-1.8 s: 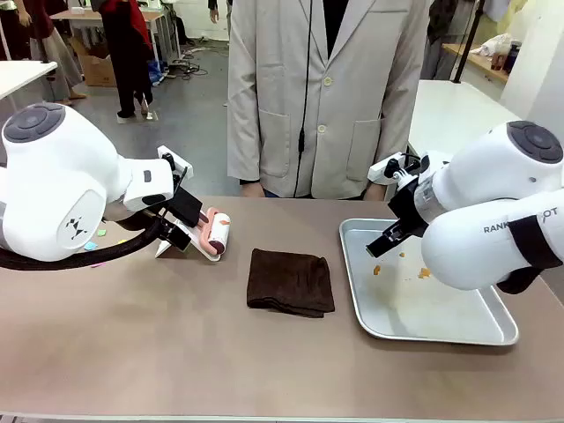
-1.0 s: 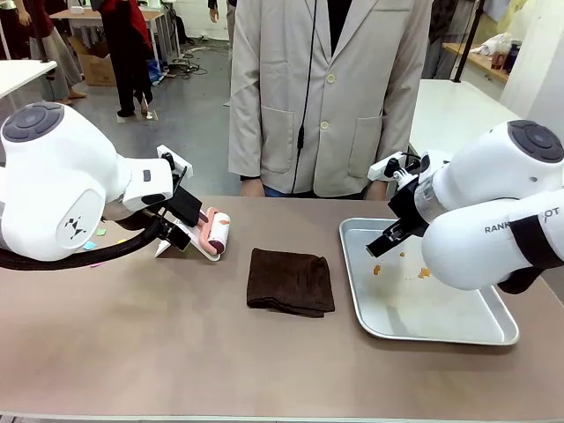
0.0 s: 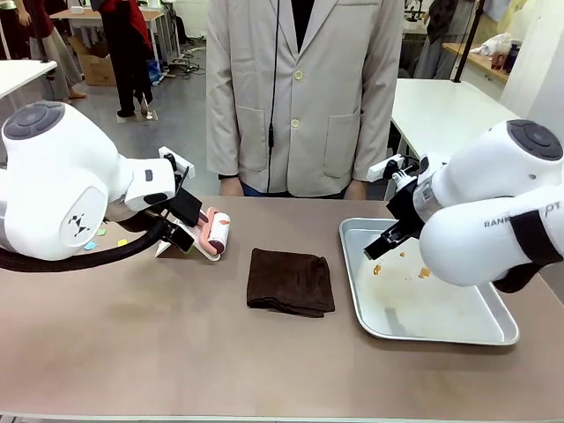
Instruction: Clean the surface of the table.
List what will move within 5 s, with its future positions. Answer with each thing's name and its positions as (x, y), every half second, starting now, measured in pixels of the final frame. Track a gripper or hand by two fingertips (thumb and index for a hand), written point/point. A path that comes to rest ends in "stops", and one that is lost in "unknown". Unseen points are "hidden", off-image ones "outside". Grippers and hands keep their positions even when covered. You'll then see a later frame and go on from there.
robot's left gripper: (190, 251)/(159, 233) (186, 248)/(152, 247) (123, 177)/(106, 201) outside outside outside outside (37, 144)/(16, 179) (99, 171)/(66, 192) (149, 174)/(118, 193) (162, 177)/(132, 196)
robot's right gripper: (395, 237)/(366, 255) (401, 241)/(373, 235) (463, 225)/(448, 189) outside outside outside outside (524, 198)/(505, 163) (396, 220)/(358, 211) (363, 252)/(323, 249) (364, 253)/(324, 249)

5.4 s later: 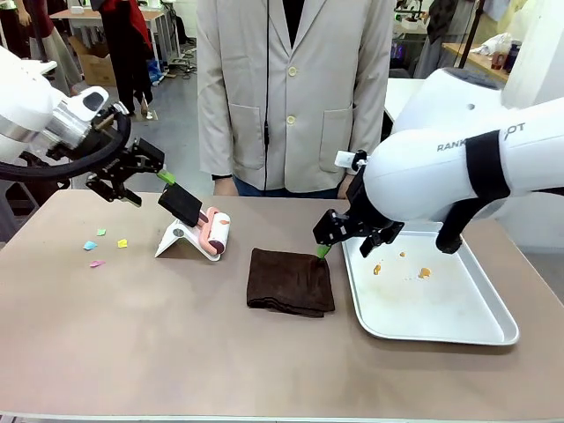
pink lint roller with black handle: (199, 219) (199, 219) (199, 219) (199, 219) (199, 219) (199, 219) (199, 219) (199, 216) (198, 201) (189, 187) (150, 177)
dark brown cloth: (290, 282) (290, 282) (290, 282) (290, 282) (290, 282) (288, 282) (286, 283) (283, 282) (271, 276) (280, 260) (329, 234)
hand on the left: (237, 199)/(229, 207) (238, 198)/(230, 206) (240, 197)/(232, 205) (241, 195)/(233, 203) (241, 194)/(233, 202) stops
robot's left gripper: (173, 183)/(144, 203) (185, 196)/(156, 214) (197, 193)/(171, 213) (201, 193)/(175, 213) (200, 192)/(174, 212) (198, 197)/(180, 211) (192, 202)/(186, 207) (192, 202)/(186, 207) (190, 187)/(184, 192) (184, 173)/(178, 179) (137, 156)/(133, 165)
robot's right gripper: (360, 255)/(319, 254) (333, 266)/(292, 265) (328, 275)/(288, 271) (330, 280)/(290, 275) (328, 283)/(295, 279) (319, 284)/(295, 280) (303, 282)/(298, 281) (303, 282)/(298, 281) (288, 273)/(284, 271) (277, 252)/(274, 250) (328, 214)/(328, 209)

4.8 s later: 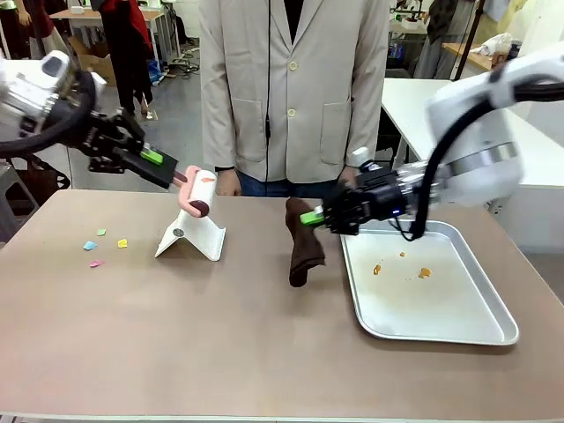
pink lint roller with black handle: (175, 179) (112, 174) (7, 175) (3, 210) stops
dark brown cloth: (304, 241) (366, 222) (482, 211) (526, 269) (525, 274) (525, 274) (525, 274) (525, 274) (525, 274) (512, 270) (470, 252)
hand on the left: (240, 191)/(234, 198) (241, 191)/(234, 198) (242, 192)/(235, 199) (243, 193)/(236, 200) (242, 194)/(235, 201) (241, 196)/(234, 203) (240, 198)/(232, 205) (240, 201)/(232, 208) stops
hand on the right: (337, 192)/(344, 200) (337, 193)/(344, 200) (337, 194)/(344, 201) (338, 195)/(345, 202) (337, 195)/(344, 202) (337, 196)/(343, 203) (342, 192)/(352, 202) (356, 183)/(375, 201) (364, 180)/(388, 201) stops
robot's left gripper: (162, 162)/(157, 170) (89, 157)/(87, 166) outside outside stops
robot's right gripper: (302, 227)/(301, 223) (378, 201)/(379, 196) (497, 196)/(500, 191) (540, 253)/(544, 248) (539, 258)/(542, 253) (539, 257)/(542, 253) (539, 257)/(542, 253) (539, 257)/(542, 253) (539, 257)/(542, 253) (524, 257)/(527, 252) (472, 231)/(472, 229)

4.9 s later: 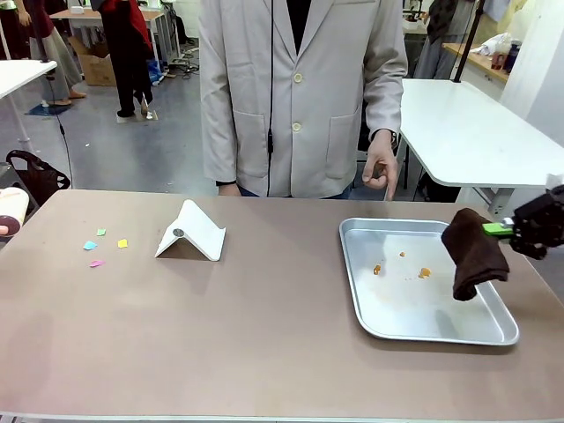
dark brown cloth: (474, 252) (452, 251) (449, 258) (445, 268) (426, 269) (410, 269) (396, 271) (390, 275) (404, 269) (417, 264) (411, 251)
hand on the left: (241, 204)/(233, 211) (239, 204)/(231, 211) (237, 204)/(229, 211) (232, 204)/(224, 212) (225, 205)/(217, 213) outside outside outside (248, 202)/(240, 210) (257, 199)/(249, 207) (253, 201)/(245, 209)
hand on the right: (365, 181)/(389, 201) (363, 181)/(387, 201) (361, 180)/(385, 201) (353, 178)/(371, 195) (334, 175)/(328, 177) (338, 190)/(340, 195) (342, 200)/(349, 207) (345, 198)/(351, 206) (350, 199)/(356, 207) (358, 200)/(365, 208) (353, 199)/(359, 207)
robot's right gripper: (482, 236)/(482, 231) (447, 233)/(446, 230) (459, 242)/(457, 239) (446, 253)/(443, 251) (415, 261)/(413, 259) (395, 264)/(392, 262) (375, 269)/(373, 268) (372, 273)/(369, 272) (395, 261)/(392, 259) (412, 258)/(409, 256) (415, 242)/(414, 239)

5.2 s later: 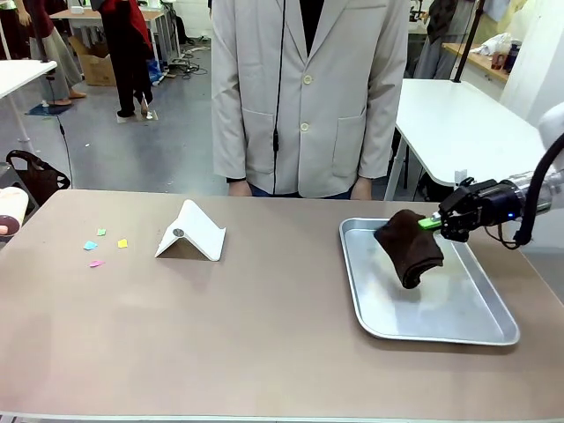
pink lint roller with black handle: (4, 210) (4, 210) (4, 210) (4, 210) (4, 210) (4, 210) (4, 210) (8, 215) (18, 225) (28, 237) (34, 239)
dark brown cloth: (409, 246) (451, 227) (484, 226) (505, 240) stops
robot's left gripper: outside outside outside outside outside outside outside outside outside (12, 220)/(4, 227) (17, 222)/(9, 228)
robot's right gripper: (420, 231)/(420, 227) (463, 206)/(465, 202) (503, 208)/(508, 203) (525, 218)/(530, 213) (520, 220)/(524, 215) stops

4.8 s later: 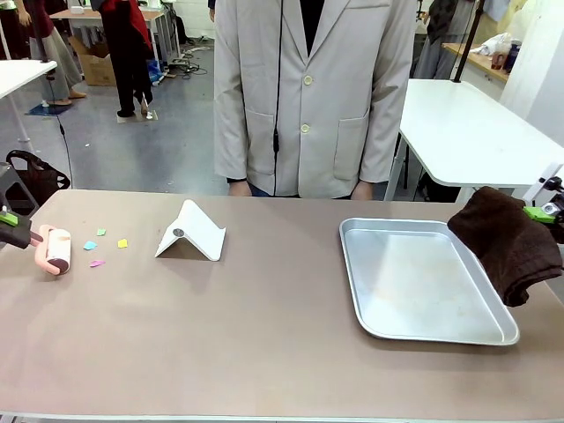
pink lint roller with black handle: (31, 240) (40, 238) (61, 230) (83, 222) (105, 214) (54, 206) (4, 197) (2, 203) (4, 210) (21, 221) (29, 223)
robot's left gripper: (13, 223)/(5, 229) (24, 222)/(16, 228) (56, 218)/(48, 225) (92, 212)/(86, 218) (92, 200)/(87, 206) (20, 152)/(19, 162) outside outside outside outside (14, 215)/(10, 222)

